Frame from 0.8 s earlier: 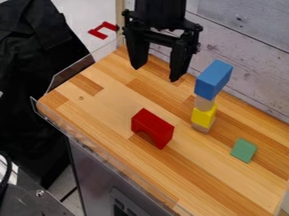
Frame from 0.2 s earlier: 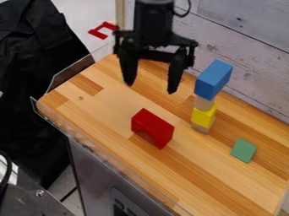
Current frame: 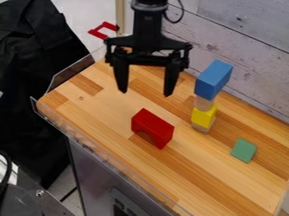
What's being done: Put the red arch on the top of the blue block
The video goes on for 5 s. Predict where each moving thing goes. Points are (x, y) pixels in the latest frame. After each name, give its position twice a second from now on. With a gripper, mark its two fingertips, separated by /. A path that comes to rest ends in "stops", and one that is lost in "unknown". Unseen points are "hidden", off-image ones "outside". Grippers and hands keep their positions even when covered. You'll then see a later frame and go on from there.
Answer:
red arch block: (153, 128) (153, 128) (153, 128) (153, 128) (153, 128) (153, 128) (152, 129) (149, 129) (155, 78) (166, 24) (187, 19)
black robot gripper: (123, 92)/(167, 96) (128, 101)/(167, 97) (133, 111)/(168, 98) (136, 119)/(167, 105) (138, 124)/(166, 110) (139, 128)/(167, 113) (142, 132)/(165, 120) (141, 134)/(160, 124) (145, 79)/(168, 76) (154, 19)/(182, 23) (176, 12)/(203, 18)

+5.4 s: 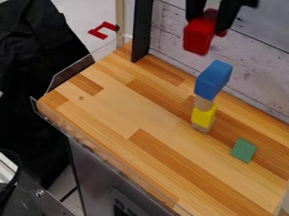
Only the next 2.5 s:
red arch block: (204, 32) (210, 54) (211, 55) (211, 54) (213, 60) (214, 62)
black robot gripper: (193, 25)/(220, 33) (200, 46)/(225, 56) (201, 48)/(225, 59) (201, 46)/(225, 58) (202, 52)/(227, 64) (201, 55)/(230, 68)

